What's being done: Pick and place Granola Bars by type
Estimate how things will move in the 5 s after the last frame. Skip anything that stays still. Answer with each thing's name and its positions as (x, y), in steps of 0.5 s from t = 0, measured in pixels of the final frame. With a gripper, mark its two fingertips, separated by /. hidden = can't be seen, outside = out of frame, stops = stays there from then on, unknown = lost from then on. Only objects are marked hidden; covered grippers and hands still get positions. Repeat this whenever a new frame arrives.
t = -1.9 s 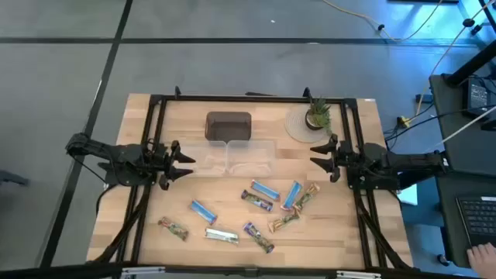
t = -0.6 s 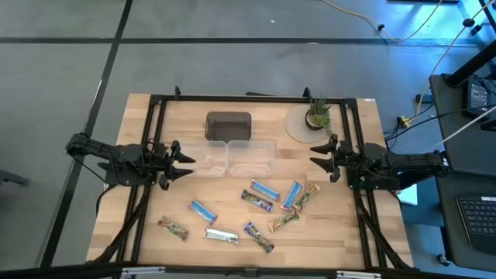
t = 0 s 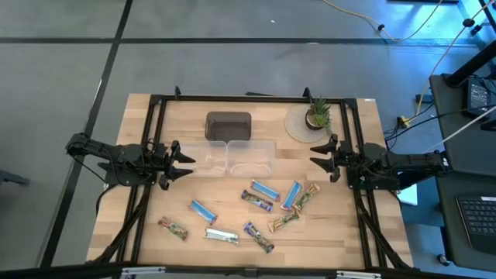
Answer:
robot's left gripper: (196, 162)/(193, 171) (196, 162)/(193, 171) (196, 162)/(193, 171) (196, 162)/(193, 171) (190, 155)/(187, 164) (203, 163)/(200, 174) (208, 190)/(205, 200) (207, 200)/(206, 209) (207, 201)/(205, 210) (211, 203)/(209, 215) (208, 205)/(206, 219)

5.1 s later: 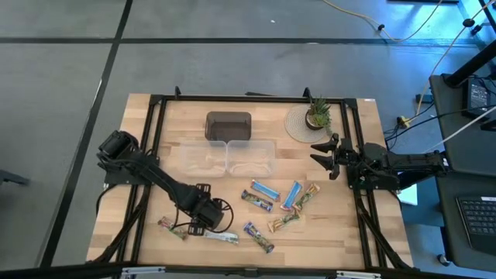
light blue granola bar: hidden hidden hidden hidden hidden (217, 155) (223, 129) (226, 117) hidden hidden hidden
robot's left gripper: (206, 206)/(204, 220) (203, 210)/(200, 223) (202, 214)/(200, 221) (202, 215)/(201, 220) (212, 195)/(213, 201) (219, 131)/(221, 136) (224, 114)/(227, 119) (230, 117)/(232, 122) (230, 128)/(232, 132) stops

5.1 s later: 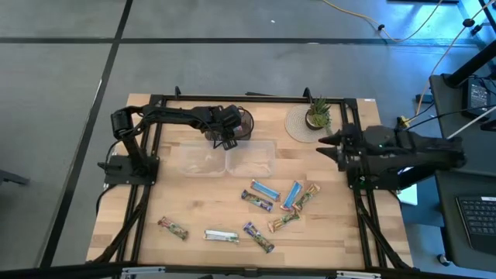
green and gold granola bar: (306, 197) (306, 197) (306, 197) hidden hidden hidden hidden hidden (272, 161) (261, 157) (259, 162)
robot's left gripper: (230, 128)/(232, 132) (230, 128)/(233, 135) (232, 120)/(236, 129) (233, 125)/(236, 135) (235, 135)/(237, 145) (236, 139)/(237, 149) (236, 142)/(237, 152) (229, 146)/(230, 157) (228, 158)/(229, 168) (218, 176)/(217, 186) (211, 185)/(210, 196)
robot's right gripper: (316, 149)/(318, 141) (308, 160)/(312, 151) (309, 187)/(309, 176) (309, 202)/(307, 191) (309, 201)/(306, 190) (308, 201)/(305, 195) (311, 200)/(309, 196) (301, 187)/(301, 183) (262, 162)/(263, 157) (252, 159)/(252, 155) (253, 163)/(253, 159)

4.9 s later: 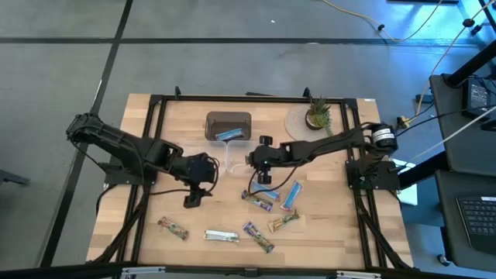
green and gold granola bar: (259, 161) (258, 163) (249, 168) stops
dark purple granola bar: (257, 201) (257, 201) (257, 201) (257, 201) (257, 201) (257, 201) (257, 201) (256, 202) (256, 200) (251, 185) (228, 172)
robot's left gripper: (213, 184)/(212, 195) (209, 185)/(208, 196) (214, 178)/(214, 190) (232, 175)/(230, 188) (253, 184)/(250, 195) (258, 193)/(256, 203) (255, 195)/(253, 205) (253, 200)/(252, 207) (253, 200)/(252, 204) (251, 187)/(251, 191) (217, 165)/(218, 169)
robot's right gripper: (252, 162)/(253, 159) (252, 164)/(253, 160) (253, 164)/(253, 157) (257, 161)/(258, 154) (280, 165)/(281, 157) (286, 175)/(287, 167) (287, 178)/(288, 170) (287, 178)/(288, 170) (288, 178)/(289, 170) (291, 189)/(291, 181) (287, 193)/(286, 185)

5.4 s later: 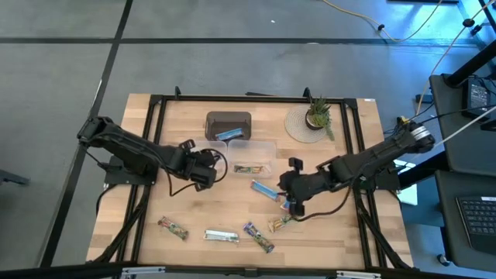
light blue granola bar: (265, 190) (265, 190) (265, 190) (265, 190) (265, 190) (265, 190) (266, 191) (267, 194) (264, 183) (253, 152) (242, 122)
robot's left gripper: (203, 161)/(204, 165) (193, 161)/(194, 165) (195, 159)/(196, 163) (195, 160)/(196, 163) (194, 158)/(197, 164) (193, 160)/(196, 168) (193, 160)/(196, 168) (193, 160)/(196, 167) (198, 163)/(201, 171) (207, 183)/(208, 191) (206, 196)/(206, 205)
robot's right gripper: (278, 194)/(278, 186) (271, 197)/(273, 190) (268, 198)/(270, 191) (267, 200)/(270, 188) (267, 202)/(271, 187) (268, 200)/(273, 187) (273, 198)/(276, 188) (273, 197)/(274, 191) (273, 202)/(273, 196) (264, 161)/(265, 154) (247, 130)/(249, 124)

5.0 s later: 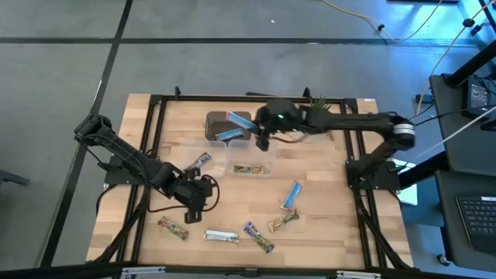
light blue granola bar: (242, 122) (226, 123) (228, 129) (228, 129) (228, 129) (229, 131) (230, 133) stops
robot's left gripper: (206, 196)/(206, 205) (194, 207)/(195, 215) (186, 216)/(187, 224) (176, 225)/(177, 232) (176, 225)/(177, 232) (176, 225)/(177, 233) (176, 223)/(177, 235) (174, 223)/(174, 238) (173, 222)/(175, 237) (172, 223)/(173, 237) (178, 222)/(179, 236)
robot's right gripper: (247, 130)/(249, 124) (233, 130)/(234, 125) (234, 135)/(236, 130) (234, 135)/(236, 131) (234, 135)/(236, 131) (234, 136)/(236, 131) (234, 136)/(236, 129) (234, 135)/(238, 126) (236, 128)/(240, 118) (239, 125)/(242, 114) (267, 146)/(269, 134)

